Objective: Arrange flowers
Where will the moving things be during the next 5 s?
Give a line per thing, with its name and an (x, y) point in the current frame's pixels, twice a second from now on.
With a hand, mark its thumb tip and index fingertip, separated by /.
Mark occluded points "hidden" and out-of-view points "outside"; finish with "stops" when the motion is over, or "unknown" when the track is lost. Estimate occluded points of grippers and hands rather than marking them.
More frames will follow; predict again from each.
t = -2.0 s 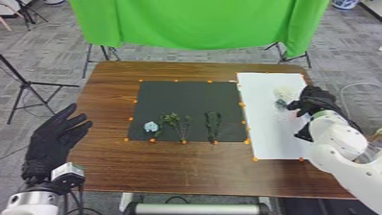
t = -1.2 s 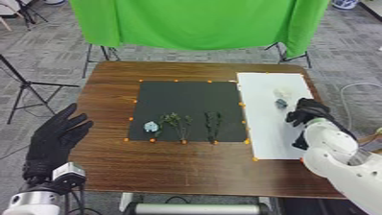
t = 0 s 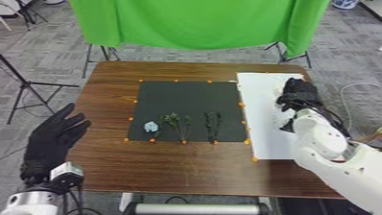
pink flower head: hidden hidden hidden (150, 106) hidden hidden hidden hidden (158, 115) stops
left hand: (72, 105)/(83, 115) (74, 98)/(84, 109) (75, 91)/(85, 102) (77, 84)/(87, 95) (82, 76)/(93, 88) (83, 76)/(93, 88) (79, 84)/(89, 95) (75, 92)/(85, 103) (73, 98)/(83, 108) (74, 102)/(84, 112) (75, 102)/(85, 113)
right hand: (282, 110)/(278, 103) (235, 110)/(232, 103) (189, 110)/(186, 104) (151, 110)/(149, 103) (154, 108)/(151, 102) (157, 110)/(154, 106) (157, 108)/(152, 105) (157, 107)/(149, 105) (184, 106)/(175, 105) (254, 108)/(241, 105) (273, 113)/(263, 110)

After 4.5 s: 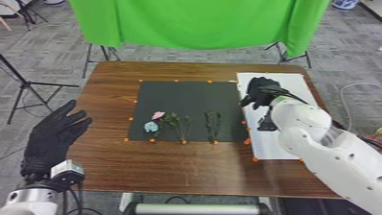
left hand: (74, 102)/(84, 112) (75, 102)/(85, 113) (75, 102)/(86, 113) (76, 102)/(86, 113) (76, 103)/(86, 113) (76, 103)/(87, 113) (76, 102)/(87, 113) (76, 103)/(86, 113) (72, 103)/(83, 113) (67, 101)/(78, 112) (67, 96)/(78, 107)
right hand: (254, 108)/(241, 105) (273, 113)/(263, 110) (292, 118)/(285, 115) (303, 122)/(299, 118) (304, 123)/(300, 118) (304, 124)/(302, 118) (307, 125)/(304, 118) (304, 117)/(302, 110) (269, 108)/(266, 101) (213, 102)/(209, 94) (172, 105)/(168, 99)

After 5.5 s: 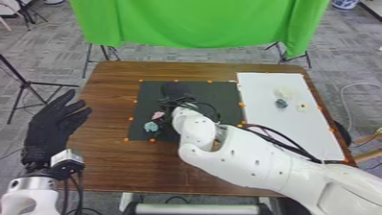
left hand: (73, 91)/(84, 103) (78, 89)/(88, 100) (80, 88)/(90, 99) (81, 89)/(92, 100) (81, 92)/(92, 103) (80, 96)/(91, 106) (79, 99)/(89, 110) stops
right hand: (167, 112)/(164, 106) (168, 117)/(165, 111) (169, 118)/(165, 112) (169, 118)/(166, 112) (167, 114)/(161, 108) (194, 107)/(187, 102) (241, 99)/(235, 95) (271, 98)/(266, 93) (277, 107)/(272, 102) (275, 110)/(271, 104) (275, 112)/(271, 105)

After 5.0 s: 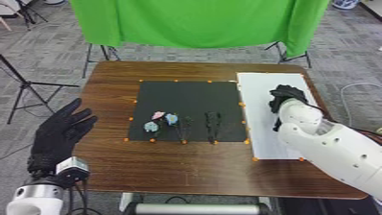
dark blue flower head: hidden hidden hidden hidden (176, 104) hidden hidden hidden hidden hidden (184, 119)
right hand: (275, 112)/(271, 105) (275, 108)/(271, 102) (248, 88)/(244, 81) (204, 101)/(200, 95) (179, 112)/(175, 106) (182, 118)/(180, 112) (183, 118)/(181, 112) (184, 119)/(181, 113) (184, 119)/(181, 113) (204, 110)/(197, 106) (245, 94)/(235, 89)

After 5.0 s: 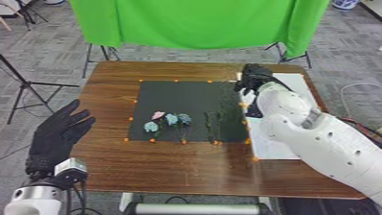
right hand: (245, 94)/(235, 89) (288, 96)/(283, 91) (295, 100)/(292, 93) (295, 111)/(292, 104) (298, 111)/(295, 105) (287, 111)/(284, 105) (255, 111)/(252, 104) (222, 111)/(220, 104) (216, 111)/(213, 105) stops

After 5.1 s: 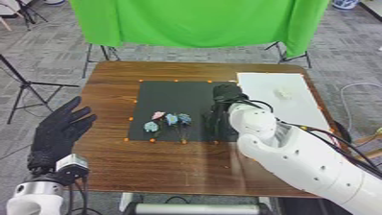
right hand: (216, 113)/(213, 107) (218, 113)/(213, 107) (219, 112)/(214, 106) (221, 111)/(213, 103) (222, 109)/(213, 101) (233, 106)/(223, 97) (283, 93)/(276, 88) (286, 96)/(281, 93) (277, 102)/(273, 99) (270, 102)/(264, 97) (262, 100)/(254, 93)

